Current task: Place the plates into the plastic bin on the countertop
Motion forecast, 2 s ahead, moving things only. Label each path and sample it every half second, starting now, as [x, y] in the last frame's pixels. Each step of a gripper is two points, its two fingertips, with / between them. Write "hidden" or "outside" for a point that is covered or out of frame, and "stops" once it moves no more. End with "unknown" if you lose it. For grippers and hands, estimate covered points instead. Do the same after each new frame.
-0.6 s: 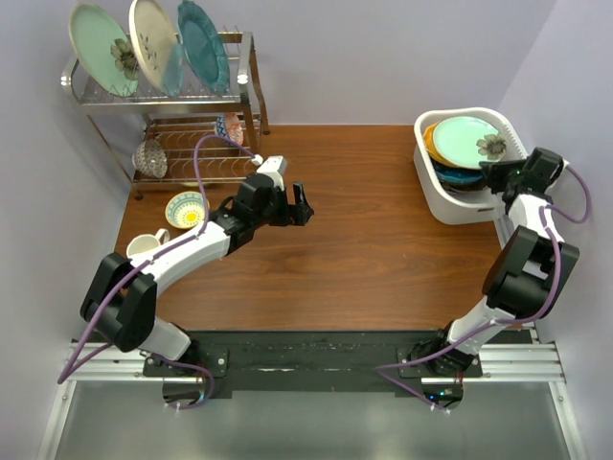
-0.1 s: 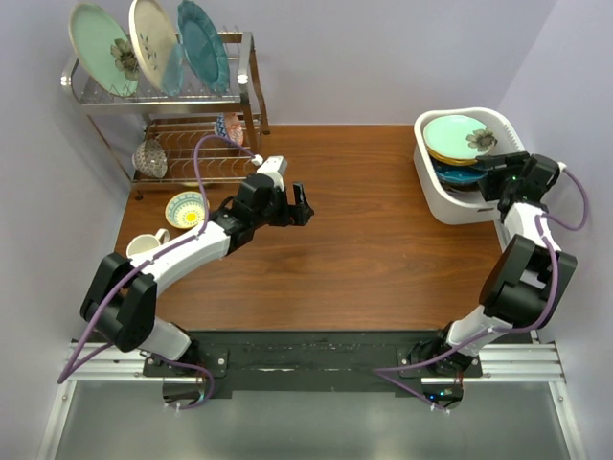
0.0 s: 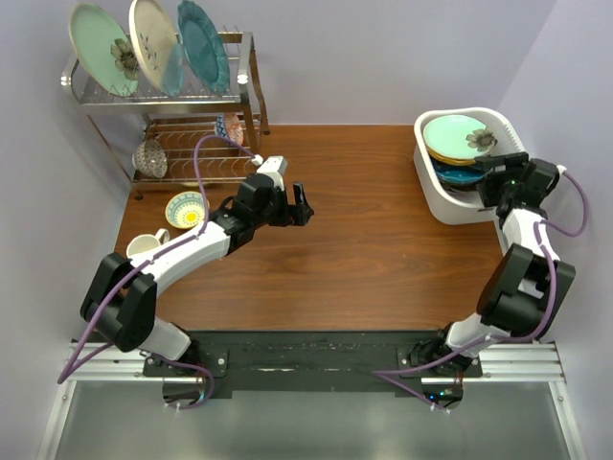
robot's left gripper: [284, 210]/[312, 211] [286, 210]/[314, 212] [289, 211]/[320, 217] [275, 205]/[309, 211] [264, 209]/[297, 217]
robot's right gripper: [477, 158]/[479, 183] [463, 152]/[473, 178] [398, 166]/[423, 179] [370, 219]/[400, 225] [376, 234]/[407, 238]

